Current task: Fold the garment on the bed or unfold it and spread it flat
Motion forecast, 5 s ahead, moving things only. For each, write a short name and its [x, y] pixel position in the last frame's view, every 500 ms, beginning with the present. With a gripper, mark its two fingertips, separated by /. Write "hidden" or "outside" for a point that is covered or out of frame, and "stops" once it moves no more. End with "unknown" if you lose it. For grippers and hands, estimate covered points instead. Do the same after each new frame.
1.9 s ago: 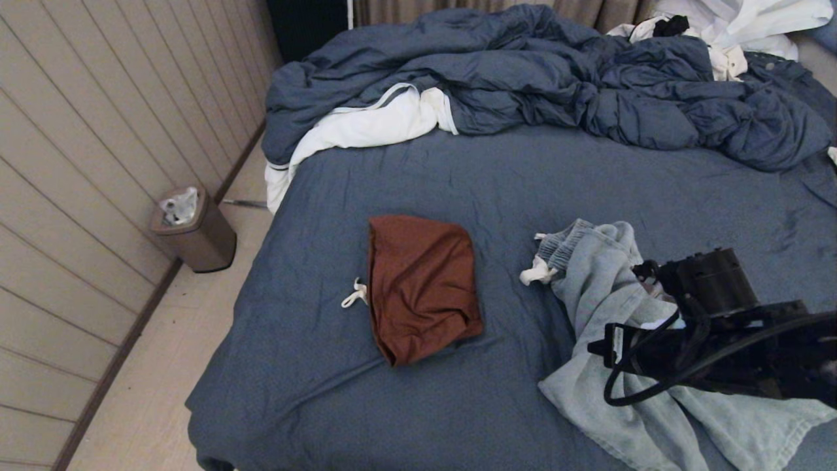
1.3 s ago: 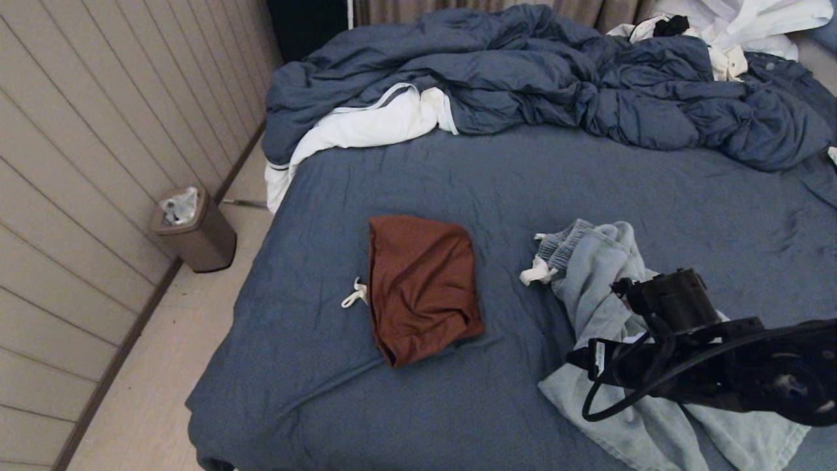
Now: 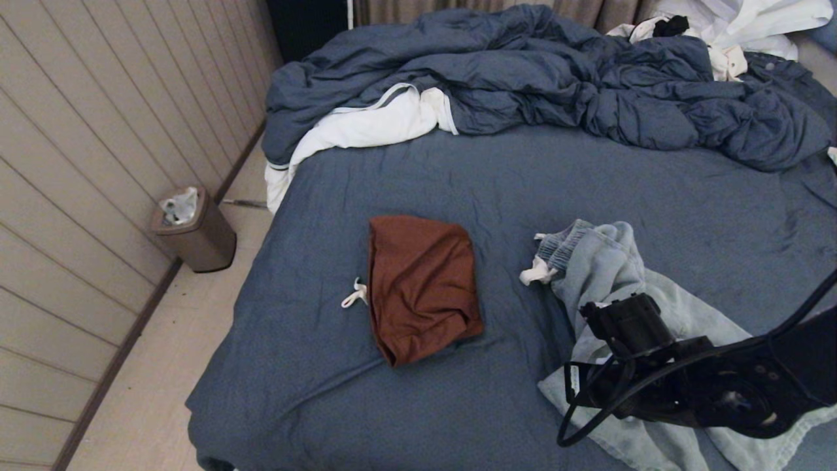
light blue denim shorts: [664, 361] [664, 361] [664, 361] [664, 361] [664, 361] [664, 361] [667, 360] [682, 350] [698, 343] [705, 340] [710, 338]
robot's right gripper: [583, 382]/[585, 382] [589, 369]/[591, 370] [592, 358]/[606, 360] [571, 366]/[618, 372] [563, 380]/[609, 384] [581, 382]/[583, 382] [592, 369]/[594, 369] [681, 337]/[683, 337] [794, 334]/[797, 334] outside outside

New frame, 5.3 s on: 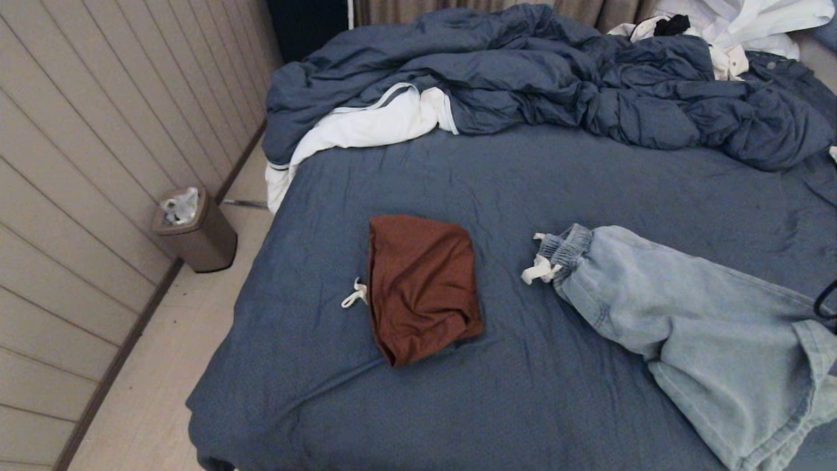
robot's right gripper: outside [819, 334]/outside [784, 369]/outside [774, 372]/outside [780, 366]/outside [818, 370]/outside [810, 385]/outside [786, 402]/outside [765, 410]/[832, 438] [747, 414]/[811, 440] [750, 420]/[796, 439]

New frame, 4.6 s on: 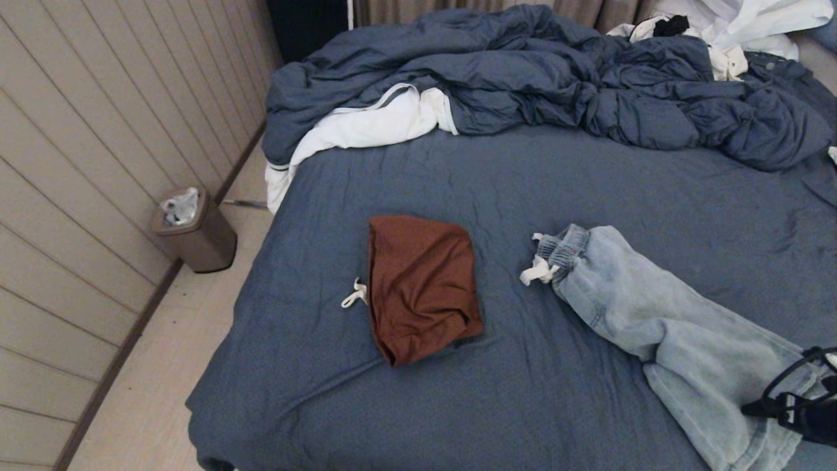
light blue denim shorts: [698, 348] [697, 348] [701, 350] [718, 358] [730, 365] [714, 353] [673, 321] [646, 300] [643, 296] stops
robot's right gripper: [746, 416]/[810, 442] [754, 421]/[792, 436] [774, 419]/[780, 422] [834, 436]/outside outside [820, 359]/[825, 362] [674, 261]/[679, 264] [617, 230]/[621, 232] [600, 222]/[627, 233] [620, 185]/[662, 203] [676, 240]/[732, 260]

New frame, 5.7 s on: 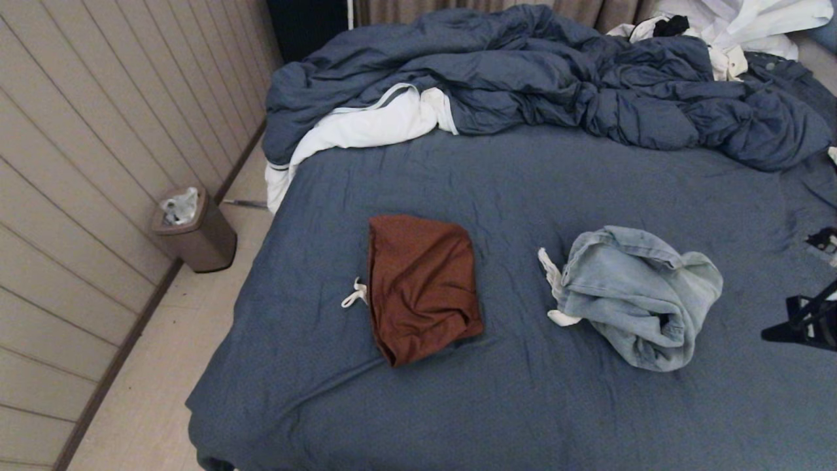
robot's right gripper: [770, 336]/[772, 336] [715, 324]/[717, 325] [666, 272]/[668, 273] [658, 218]/[659, 219] [653, 229]/[655, 229] [651, 264]/[652, 264] [646, 310]/[648, 311] [649, 337]/[651, 338] [664, 296]/[666, 297] [684, 273]/[686, 274] [664, 284]/[666, 284]

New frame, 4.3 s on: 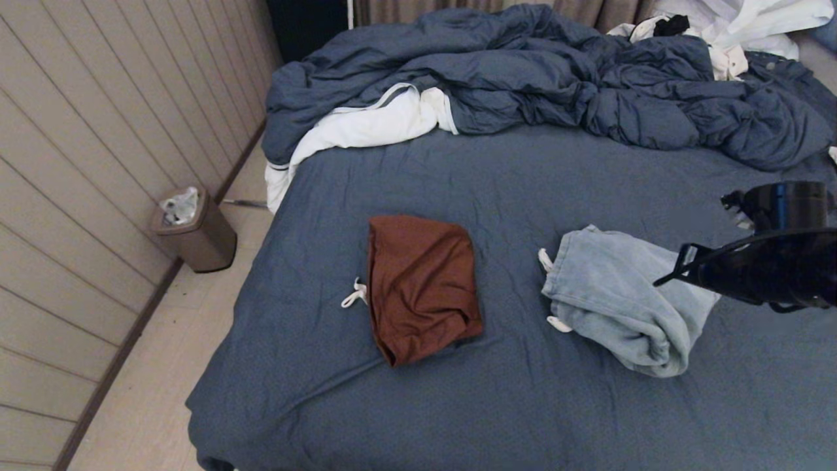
robot's right gripper: [686, 273]/[688, 273] [671, 277]/[673, 278] [657, 313]/[659, 314] [639, 343]/[641, 344] [624, 360]/[626, 360] [638, 329]/[640, 330] [689, 340]/[691, 341] [782, 423]/[785, 423] outside outside outside

